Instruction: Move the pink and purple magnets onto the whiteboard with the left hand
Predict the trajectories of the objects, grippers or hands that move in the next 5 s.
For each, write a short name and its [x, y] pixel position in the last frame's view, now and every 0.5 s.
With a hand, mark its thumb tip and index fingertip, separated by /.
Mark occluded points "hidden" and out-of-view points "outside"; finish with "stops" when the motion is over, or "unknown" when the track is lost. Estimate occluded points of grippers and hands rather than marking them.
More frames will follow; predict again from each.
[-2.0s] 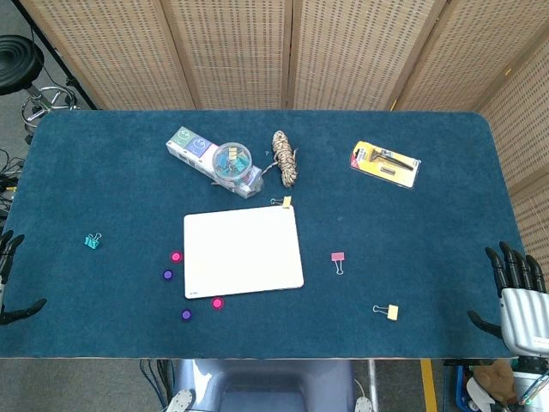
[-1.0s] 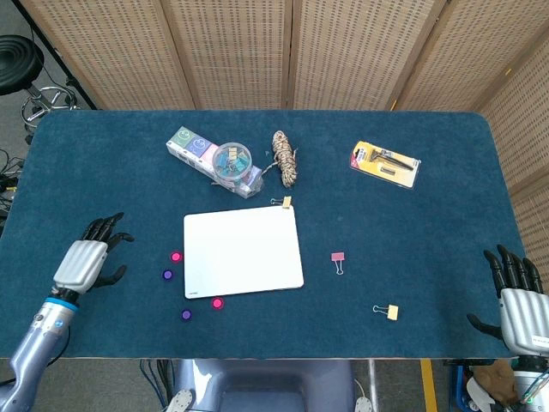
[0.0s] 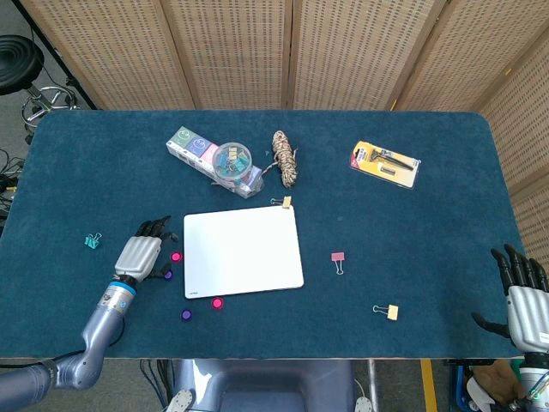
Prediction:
pink round magnet: [176, 257] [176, 257] [176, 257] [176, 257] [176, 258] [175, 251] [185, 236] [200, 228] stops
left robot hand: [170, 264]/[178, 240] [173, 265]/[180, 246] [173, 264]/[178, 248] [173, 264]/[178, 249] [174, 264]/[177, 251] [173, 258]/[176, 244] [184, 243]/[186, 229] [197, 236]/[201, 219] [192, 244]/[198, 217] [168, 274]/[179, 251] [159, 285]/[170, 262]
right robot hand: [473, 313]/[492, 250] [473, 313]/[493, 250] [474, 314]/[494, 251] [474, 314]/[495, 251] [475, 314]/[496, 251] [476, 313]/[497, 250] [478, 313]/[500, 250] [481, 311]/[505, 249] [480, 311]/[505, 248] [476, 314]/[499, 250] [477, 314]/[499, 251]

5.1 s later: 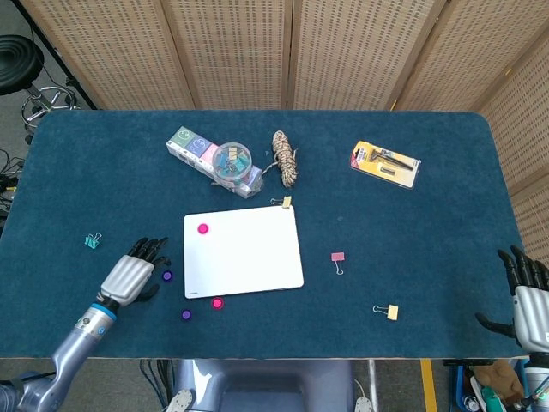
purple round magnet: [167, 276] [167, 276] [167, 276] [166, 273] [176, 264] [192, 255] [197, 255] stops
left robot hand: [158, 286]/[169, 264] [162, 284]/[172, 265] [164, 284]/[172, 270] [164, 281]/[172, 267] [174, 272]/[182, 259] [192, 263]/[199, 250] [194, 265]/[203, 250] [188, 274]/[201, 252] [173, 315]/[193, 294] [175, 324]/[194, 306] [177, 322]/[194, 305]

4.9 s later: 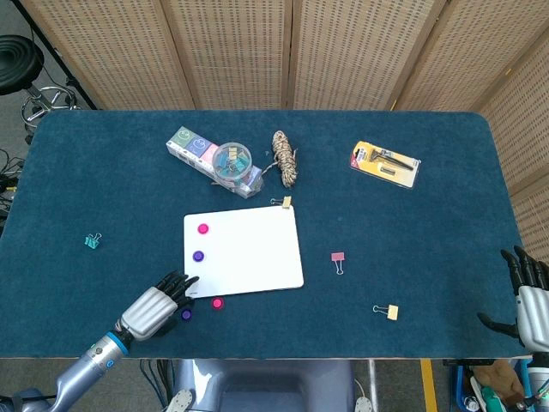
purple round magnet: [186, 315] [186, 315] [186, 315] [187, 313] [187, 312] [185, 308] [197, 270] [209, 256] [216, 257] stops
left robot hand: [177, 322]/[193, 305] [180, 323]/[196, 306] [181, 322]/[195, 308] [182, 320]/[194, 307] [182, 319]/[193, 306] [180, 315]/[192, 301] [193, 277]/[203, 264] [205, 262]/[215, 250] [212, 264]/[221, 251] [214, 264]/[222, 252] [211, 268]/[224, 248]

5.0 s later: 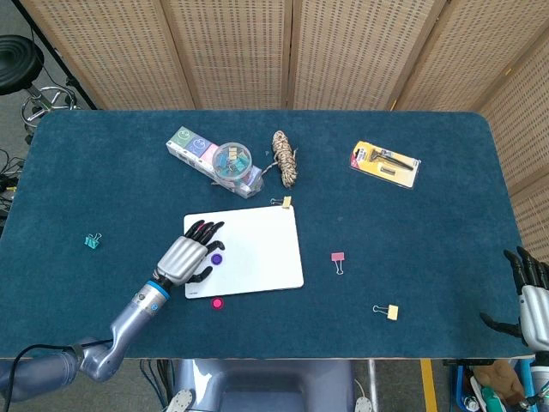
pink round magnet: [217, 303] [217, 303] [217, 303] [217, 303] [217, 303] [218, 303] [217, 297] [217, 268] [209, 233] [215, 230] [221, 231]
left robot hand: [211, 268]/[224, 248] [208, 304]/[225, 287] [210, 309]/[226, 294] [212, 309]/[227, 296] [213, 309]/[226, 297] [213, 309]/[225, 298] [213, 303]/[225, 292] [214, 274]/[225, 263] [208, 241]/[216, 229] [213, 237]/[222, 225] [219, 238]/[227, 227]

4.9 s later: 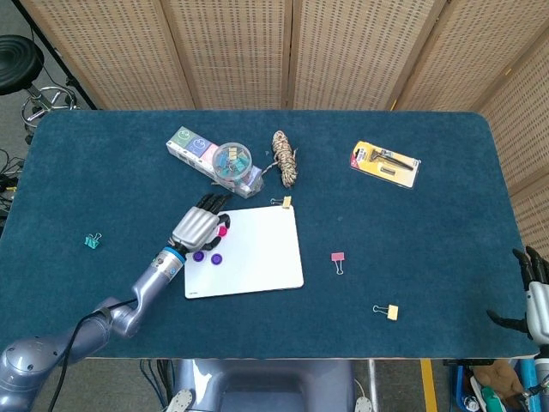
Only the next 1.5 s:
left robot hand: [220, 238]/[227, 227] [218, 238]/[225, 227] [216, 238]/[227, 221] [211, 234]/[223, 206]

